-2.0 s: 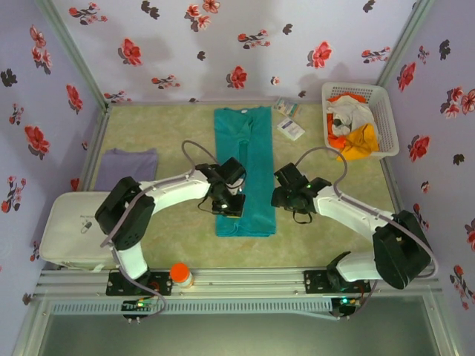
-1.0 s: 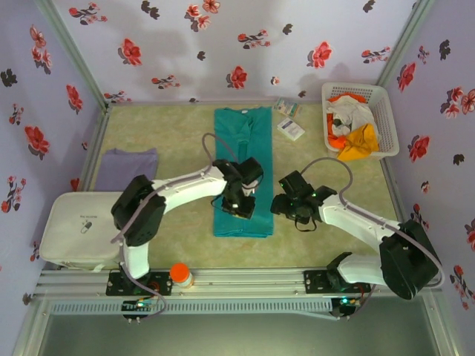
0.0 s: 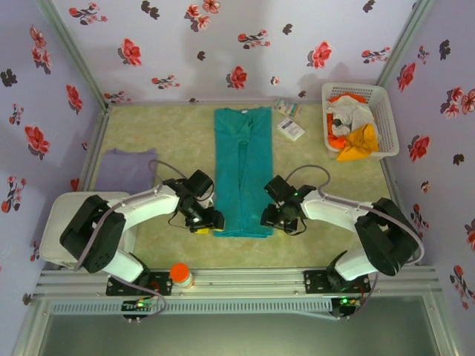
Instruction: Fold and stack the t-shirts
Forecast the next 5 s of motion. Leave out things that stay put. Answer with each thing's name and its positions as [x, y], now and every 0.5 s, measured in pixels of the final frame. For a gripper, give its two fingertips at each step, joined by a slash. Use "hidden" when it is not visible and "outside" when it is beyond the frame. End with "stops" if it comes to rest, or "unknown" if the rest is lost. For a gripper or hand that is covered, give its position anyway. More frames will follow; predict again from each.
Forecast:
teal t-shirt: [243, 172] [243, 172] [243, 171] [243, 171] [243, 166] [243, 153] [244, 148] [244, 143] [245, 139] stops
robot's left gripper: [209, 231]/[221, 229] [214, 231]/[221, 229] [217, 230]/[220, 229] [219, 228]/[219, 228] [220, 217]/[220, 217] [218, 191]/[218, 191] [220, 165]/[220, 165] [220, 149]/[220, 149] [220, 142]/[220, 142] [213, 142]/[225, 139] [204, 158]/[214, 155]
robot's right gripper: [265, 224]/[278, 228] [260, 225]/[269, 227] [262, 227]/[268, 228] [265, 228]/[267, 228] [266, 220]/[266, 220] [268, 193]/[268, 193] [268, 164]/[268, 164] [267, 149]/[267, 149] [266, 144]/[266, 144] [263, 138]/[275, 146] [270, 153]/[282, 161]

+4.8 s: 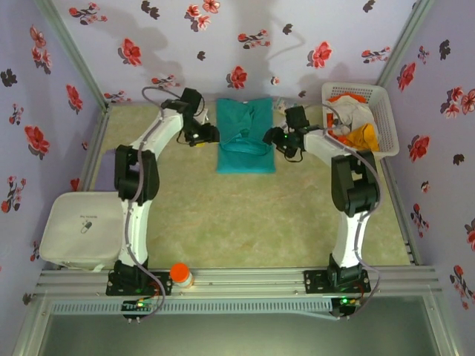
teal t-shirt: [245, 137] [245, 137] [245, 137] [242, 141] [239, 145] [238, 170] [238, 184] [238, 188] stops
robot's left gripper: [205, 145]/[217, 142] [209, 172]/[217, 169] [214, 174]/[221, 171] [220, 170]/[221, 170] [217, 176]/[217, 176] [209, 206]/[209, 206] [207, 228]/[210, 227] [209, 211]/[216, 210] [204, 212]/[207, 212] [211, 192]/[216, 192] [198, 182]/[205, 182]
robot's right gripper: [267, 142]/[279, 150] [266, 163]/[277, 168] [268, 167]/[276, 171] [271, 169]/[273, 170] [270, 173]/[270, 173] [263, 208]/[263, 208] [268, 226]/[269, 226] [262, 211]/[274, 213] [265, 212]/[277, 212] [265, 190]/[278, 192] [267, 177]/[281, 180]

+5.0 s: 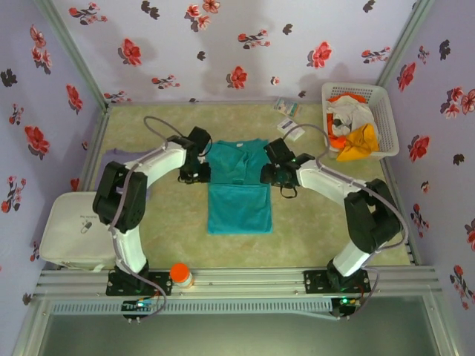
robot's left gripper: [198, 182]/[205, 181] [191, 213]/[202, 210] [198, 233]/[208, 229] [203, 234]/[212, 230] [211, 230]/[217, 227] [213, 230]/[216, 228] [214, 230]/[216, 229] [215, 229]/[215, 229] [214, 229]/[214, 229] [213, 218]/[213, 218] [208, 229]/[208, 229]
robot's right gripper: [267, 177]/[281, 180] [273, 212]/[286, 217] [264, 223]/[276, 227] [265, 225]/[275, 228] [265, 225]/[275, 228] [264, 226]/[273, 228] [261, 228]/[267, 229] [265, 227]/[265, 227] [265, 226]/[265, 226] [264, 217]/[264, 217] [266, 222]/[266, 222]

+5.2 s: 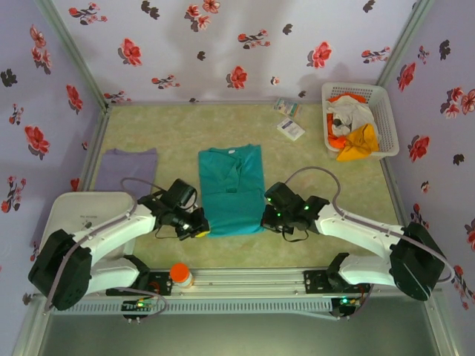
teal t-shirt: [232, 191] [232, 186] [231, 176] [231, 168] [230, 167] [230, 178] [229, 188] stops
robot's left gripper: [208, 231]/[208, 231] [209, 216]/[210, 216] [211, 187]/[211, 187] [209, 176]/[209, 176] [205, 189]/[205, 189] [205, 220]/[205, 220] [205, 201]/[205, 201] [202, 189]/[202, 189] [203, 198]/[203, 198] [204, 198]/[204, 198] [202, 184]/[202, 184]
robot's right gripper: [265, 223]/[265, 223] [263, 211]/[263, 211] [260, 180]/[260, 180] [258, 169]/[258, 169] [258, 177]/[258, 177] [260, 210]/[261, 210] [263, 185]/[263, 185] [258, 175]/[258, 175] [260, 179]/[260, 179] [258, 181]/[258, 181] [251, 165]/[251, 165]

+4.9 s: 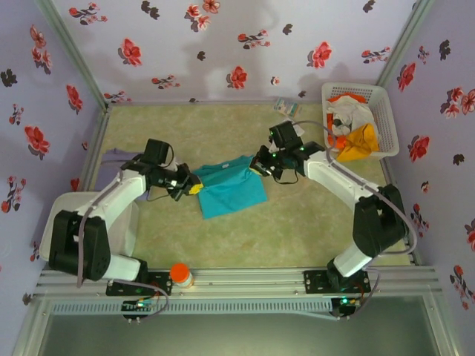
robot's left gripper: [202, 187]/[202, 186] [192, 167]/[199, 156] [194, 172]/[201, 163] [209, 172]/[215, 165] [209, 172]/[213, 166] [198, 169]/[201, 164] [201, 159]/[205, 154] [211, 184]/[216, 179] [200, 177]/[207, 173] [185, 169]/[196, 165] [195, 173]/[206, 171]
robot's right gripper: [252, 168]/[252, 168] [239, 149]/[249, 158] [236, 142]/[249, 152] [222, 145]/[233, 156] [221, 150]/[231, 161] [224, 147]/[233, 159] [225, 134]/[234, 146] [234, 147]/[243, 160] [241, 151]/[250, 163] [245, 148]/[257, 159] [260, 167]/[273, 178]

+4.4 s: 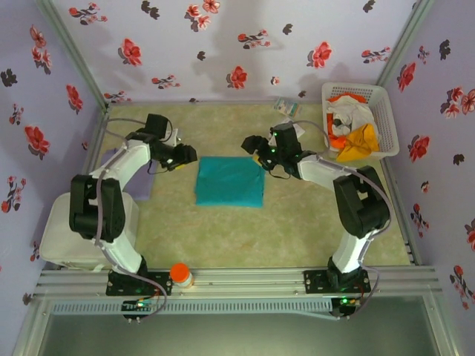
teal t-shirt: [230, 182] [231, 182] [233, 182] [234, 182] [238, 183] [220, 178] [183, 170] [151, 165] [145, 163] [140, 161] [137, 165]
robot's left gripper: [186, 164]/[196, 160] [191, 171]/[203, 168] [198, 178]/[211, 176] [206, 181]/[216, 178] [212, 182]/[214, 182] [202, 170]/[202, 170] [167, 154]/[167, 154] [143, 149]/[143, 149] [133, 145]/[133, 145] [129, 143]/[129, 143] [125, 145]/[125, 145]
robot's right gripper: [243, 147]/[254, 157] [258, 165]/[272, 175] [260, 169]/[273, 179] [261, 170]/[275, 180] [263, 172]/[276, 182] [265, 169]/[278, 179] [265, 167]/[278, 178] [264, 169]/[276, 180] stops

